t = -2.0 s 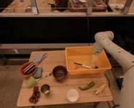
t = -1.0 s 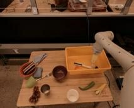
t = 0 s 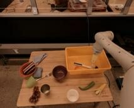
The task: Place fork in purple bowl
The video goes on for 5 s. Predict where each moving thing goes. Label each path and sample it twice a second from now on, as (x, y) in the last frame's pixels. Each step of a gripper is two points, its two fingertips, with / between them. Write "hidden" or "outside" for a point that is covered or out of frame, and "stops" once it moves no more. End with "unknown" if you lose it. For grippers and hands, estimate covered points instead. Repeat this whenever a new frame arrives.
purple bowl: (60, 73) (60, 73) (60, 73) (60, 73) (60, 73) (60, 73) (60, 73) (60, 73) (60, 72) (60, 71) (60, 70)
robot's right gripper: (92, 61)/(92, 50) (90, 60)/(89, 49) (78, 62)/(75, 50) (73, 63)/(69, 52) (73, 63)/(69, 52) (67, 66)/(61, 54) (53, 70)/(47, 59) (44, 77)/(37, 67) (49, 77)/(43, 67) (52, 77)/(46, 67) (49, 77)/(43, 66)

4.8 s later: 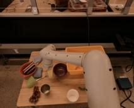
metal fork: (44, 77) (44, 77) (44, 77) (44, 77) (44, 77) (44, 77) (43, 76) (41, 72) (42, 64) (46, 62) (50, 65)
robot's right gripper: (50, 77)/(44, 67) (49, 78)/(43, 68) (49, 80)/(44, 70) (47, 78)/(44, 72) (47, 78)/(44, 72) (45, 76)/(44, 74) (45, 76)/(44, 75) (44, 70)/(44, 69) (45, 60)/(45, 59) (49, 61)/(49, 60) (54, 63)/(53, 62)

